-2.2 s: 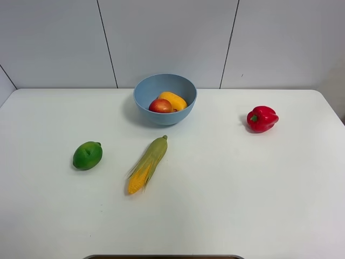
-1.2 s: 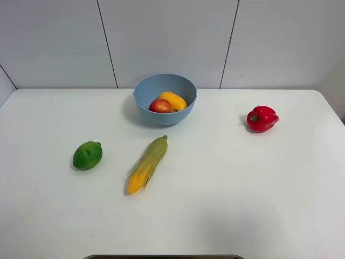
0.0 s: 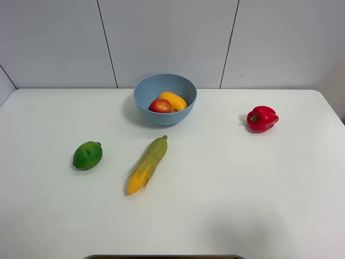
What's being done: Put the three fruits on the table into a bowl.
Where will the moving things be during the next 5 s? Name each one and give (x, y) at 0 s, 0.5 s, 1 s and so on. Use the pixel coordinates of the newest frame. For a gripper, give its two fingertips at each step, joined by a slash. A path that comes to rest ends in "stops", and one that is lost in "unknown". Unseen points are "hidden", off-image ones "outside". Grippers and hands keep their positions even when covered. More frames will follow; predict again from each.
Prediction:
black robot gripper: outside outside outside outside outside outside outside outside (67, 124)/(47, 120) (75, 132)/(57, 128) (87, 144)/(71, 140)

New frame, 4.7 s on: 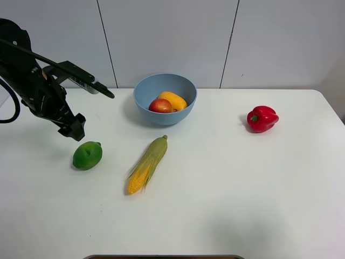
green lime: (87, 156) (87, 156) (87, 156) (87, 156) (87, 156) (87, 156) (86, 155) (86, 155) (86, 155) (85, 152) (80, 139)
black robot gripper: (81, 139)/(65, 133) (91, 149)/(75, 145) (95, 158)/(79, 150) (98, 164)/(81, 152) (100, 170)/(81, 154) (101, 170)/(82, 153) (99, 167)/(82, 153) (97, 166)/(82, 152) (97, 166)/(82, 152) (97, 164)/(82, 150) (94, 151)/(78, 138)

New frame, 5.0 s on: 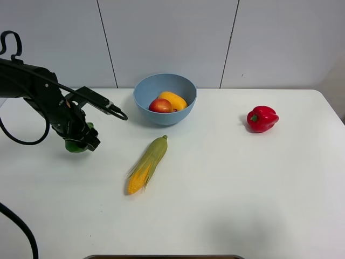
green lime: (80, 138) (83, 100) (96, 80) (118, 73) (140, 65) (154, 76) (162, 86) (164, 85) (156, 92) (152, 97) (152, 99)
black robot gripper: (94, 149)/(78, 137) (98, 113)/(83, 101) (112, 93)/(97, 82) (134, 85)/(119, 74) (155, 77)/(141, 66) (168, 86)/(155, 76) (175, 96)/(163, 87) (177, 95)/(165, 85) (178, 96)/(162, 86) (176, 87)/(159, 80) (169, 70)/(157, 69)

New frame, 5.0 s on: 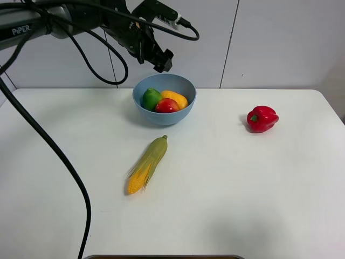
black robot gripper: (169, 69)/(157, 68) (120, 39)/(107, 36) outside outside outside outside outside outside outside outside outside

